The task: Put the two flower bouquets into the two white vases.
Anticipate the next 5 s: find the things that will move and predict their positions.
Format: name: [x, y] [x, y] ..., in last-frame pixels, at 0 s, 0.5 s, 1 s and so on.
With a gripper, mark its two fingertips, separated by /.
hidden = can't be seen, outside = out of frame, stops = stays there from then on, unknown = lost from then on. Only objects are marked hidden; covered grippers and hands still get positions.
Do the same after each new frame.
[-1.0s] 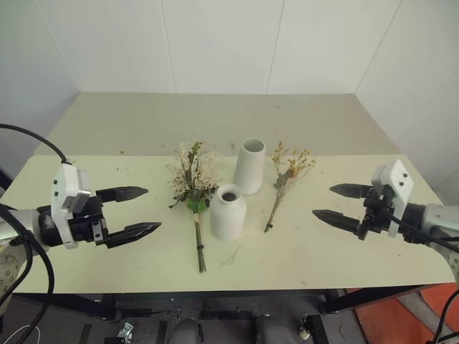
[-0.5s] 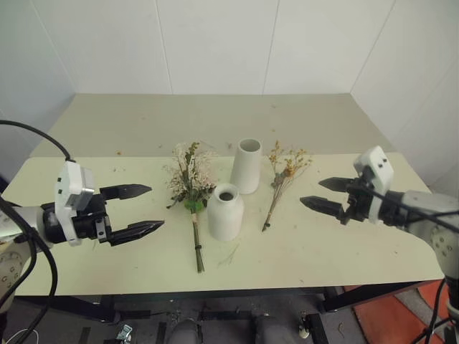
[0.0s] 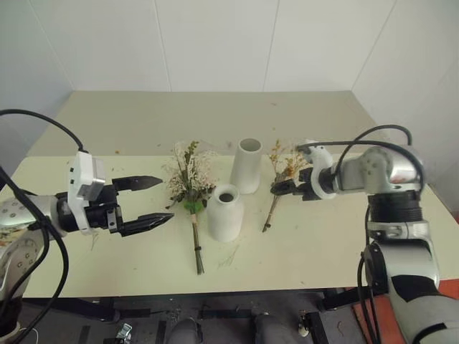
yellow dried flower bouquet: [283, 180] [275, 180] [279, 171] [293, 75] [268, 50] [255, 99] [250, 117] [253, 120] [257, 121] stops
cream and green flower bouquet: [191, 196] [186, 197] [187, 196] [185, 197] [186, 196] [186, 196] [188, 196] [192, 195] [194, 193] [194, 191] [159, 150]
left gripper: [163, 181]/[174, 215] [164, 183]/[176, 217] [164, 180]/[177, 215] [162, 178]/[174, 210] [161, 178]/[174, 210] [162, 178]/[174, 211] [162, 201]/[178, 223] [185, 209]/[200, 226] [191, 209]/[200, 219] [177, 209]/[181, 212] [150, 167]/[154, 171]
right gripper: [287, 179]/[270, 191] [270, 181]/[262, 196] [274, 176]/[276, 185] [282, 104]/[279, 107] [256, 83]/[251, 85] [250, 118]/[235, 121] [280, 136]/[259, 151] [285, 146]/[270, 175] [292, 172]/[287, 206] [297, 177]/[295, 214] [307, 183]/[306, 218]

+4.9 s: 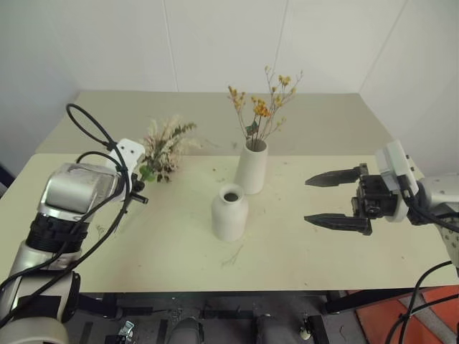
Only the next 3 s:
cream and green flower bouquet: [152, 168] [185, 79] [248, 63] [253, 85] [253, 109] [246, 130] [242, 136]
left gripper: [140, 183]/[144, 186] [190, 106]/[195, 109] [249, 108]/[254, 112] [247, 131]/[252, 136] [240, 138]/[255, 152] [209, 144]/[231, 168] [151, 170]/[163, 203]
right gripper: [305, 183]/[303, 218] [318, 185]/[315, 219] [323, 186]/[318, 219] stops

